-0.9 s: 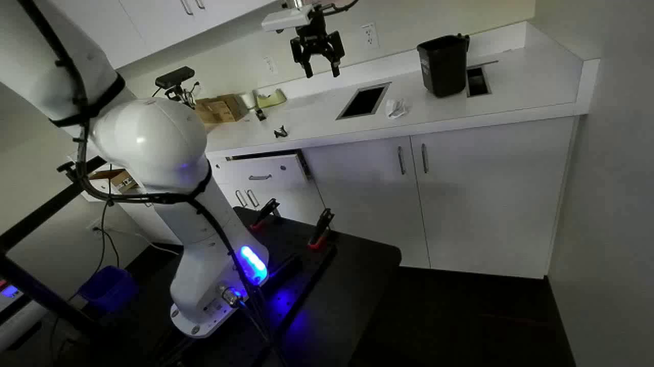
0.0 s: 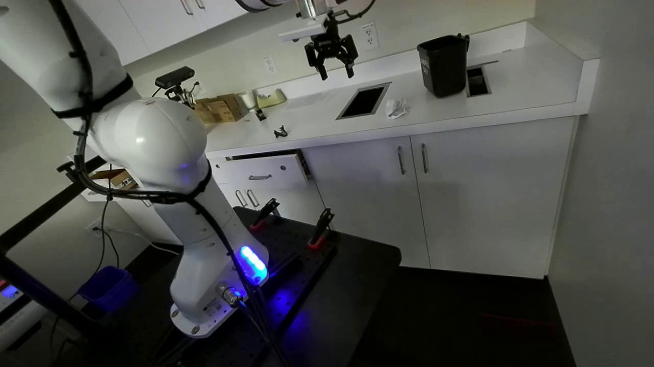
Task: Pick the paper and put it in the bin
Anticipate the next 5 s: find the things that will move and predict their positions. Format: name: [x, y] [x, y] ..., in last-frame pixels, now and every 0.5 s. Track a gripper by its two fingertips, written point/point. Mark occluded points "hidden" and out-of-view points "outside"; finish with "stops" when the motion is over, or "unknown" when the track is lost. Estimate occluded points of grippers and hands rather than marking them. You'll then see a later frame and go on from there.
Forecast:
crumpled white paper: [395, 108] [395, 108] [395, 108] [395, 108] [395, 108] [398, 106] [400, 98] [403, 51] [417, 17] [434, 13] [441, 15]
gripper: [350, 76]/[326, 78] [385, 80]/[361, 84] [391, 82]/[368, 87] [394, 91]/[372, 95] [401, 106]/[382, 108] [398, 109]/[391, 110] [397, 102]/[395, 102] [399, 54]/[397, 54] [414, 21]/[413, 22] [432, 17]/[431, 17] [438, 24]/[436, 24]

